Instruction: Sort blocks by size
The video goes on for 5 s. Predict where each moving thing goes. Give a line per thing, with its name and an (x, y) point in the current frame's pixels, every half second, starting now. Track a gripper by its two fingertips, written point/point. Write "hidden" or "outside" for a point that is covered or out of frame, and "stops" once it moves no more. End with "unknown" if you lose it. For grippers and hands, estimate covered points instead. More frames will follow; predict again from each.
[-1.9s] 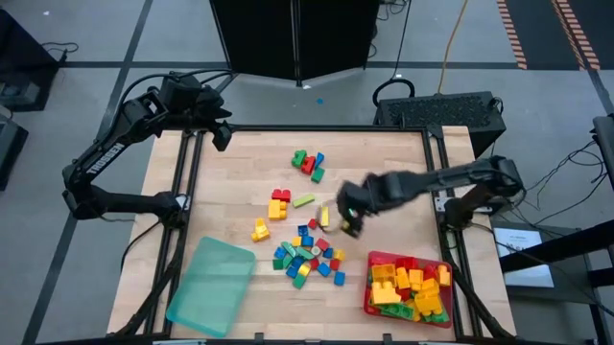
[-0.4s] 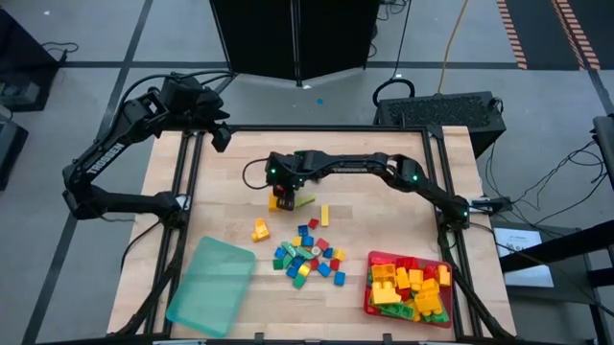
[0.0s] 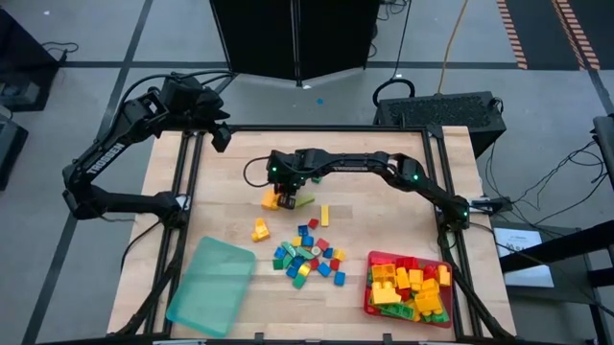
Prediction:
red studded brick: hidden hidden (285, 192) (285, 187) hidden hidden hidden hidden (409, 300) stops
robot's right gripper: (285, 190)/(285, 190) (285, 190)/(286, 183) (288, 196)/(291, 180) (289, 189)/(291, 181) (322, 202)/(324, 192) (393, 265)/(401, 259) (428, 305)/(437, 299) (410, 306)/(426, 294) (364, 235)/(382, 229) (317, 161)/(331, 152) (307, 156)/(324, 149)

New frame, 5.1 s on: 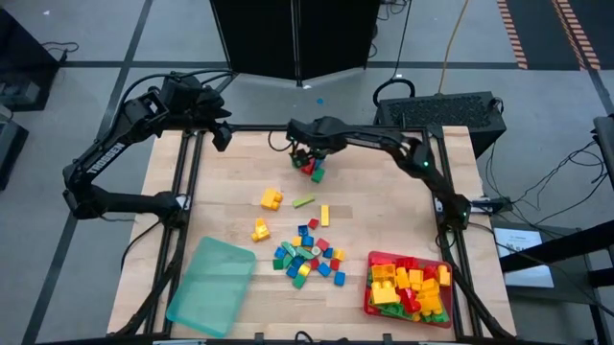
red studded brick: (308, 165) (308, 166) (305, 172) (305, 177) stops
robot's right gripper: (308, 158)/(324, 152) (313, 154)/(330, 151) (311, 160)/(327, 159) (315, 162)/(321, 162) (319, 165)/(321, 165) (342, 181)/(345, 180) (407, 257)/(410, 257) (458, 288)/(461, 288) (443, 299)/(446, 298) (438, 305)/(448, 303) (399, 275)/(412, 274)

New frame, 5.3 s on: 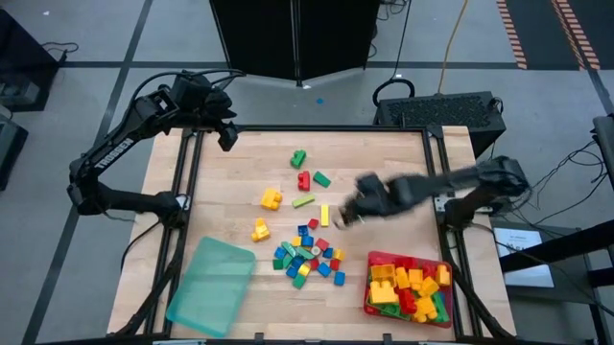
robot's right gripper: (357, 210)/(368, 206) (324, 176)/(333, 167) (319, 181)/(327, 167) (316, 186)/(324, 172) (321, 181)/(324, 177) (323, 176)/(327, 172) (381, 230)/(387, 225) (384, 257)/(389, 252) (385, 264)/(389, 259) (377, 261)/(381, 254) (378, 264)/(383, 255)

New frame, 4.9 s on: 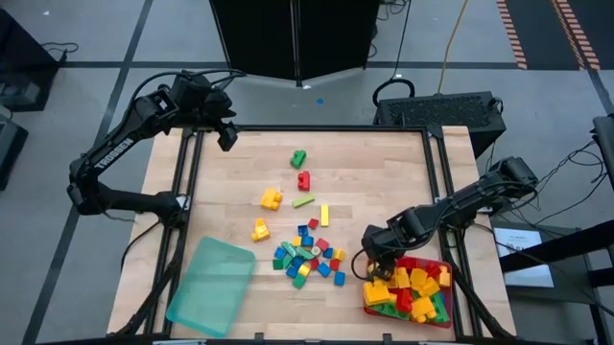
yellow bar block: (324, 216) (324, 216) (324, 216) (324, 217) (324, 218) hidden hidden hidden hidden hidden (438, 306)
robot's right gripper: (381, 266)/(385, 256) (340, 209)/(346, 202) (318, 210)/(326, 206) (319, 212)/(327, 208) (318, 218)/(330, 212) (329, 218)/(333, 216) (351, 217)/(355, 215) (415, 266)/(420, 265) (448, 298)/(454, 297) (443, 303)/(448, 302) (433, 305)/(449, 302)

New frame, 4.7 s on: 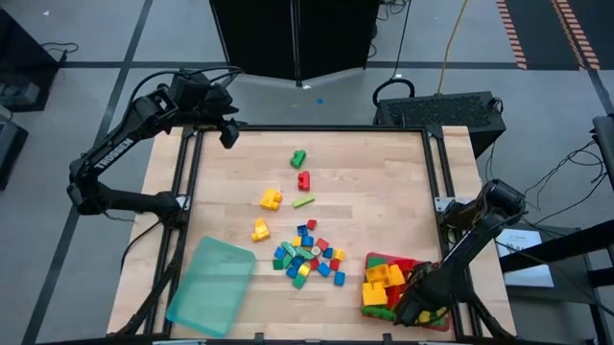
robot's right gripper: (438, 304)/(443, 303) (433, 300)/(449, 298) (373, 229)/(386, 228) (320, 187)/(325, 177) (302, 201)/(303, 191) (299, 208)/(297, 197) (307, 203)/(306, 199) (305, 195)/(304, 190) (359, 227)/(360, 221) (407, 281)/(411, 277) (428, 302)/(433, 299)

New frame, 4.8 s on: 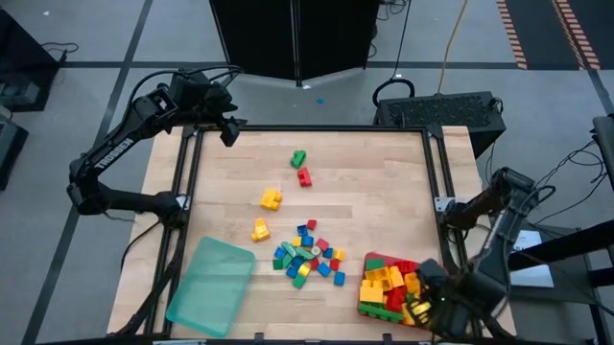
robot's right gripper: (426, 302)/(431, 299) (434, 298)/(439, 297) (435, 295)/(441, 293) (430, 300)/(436, 298) (421, 303)/(436, 297) (399, 261)/(412, 256) (375, 236)/(388, 229) (305, 174)/(316, 168) (293, 175)/(302, 168) (299, 174)/(312, 165) (298, 179)/(312, 171)

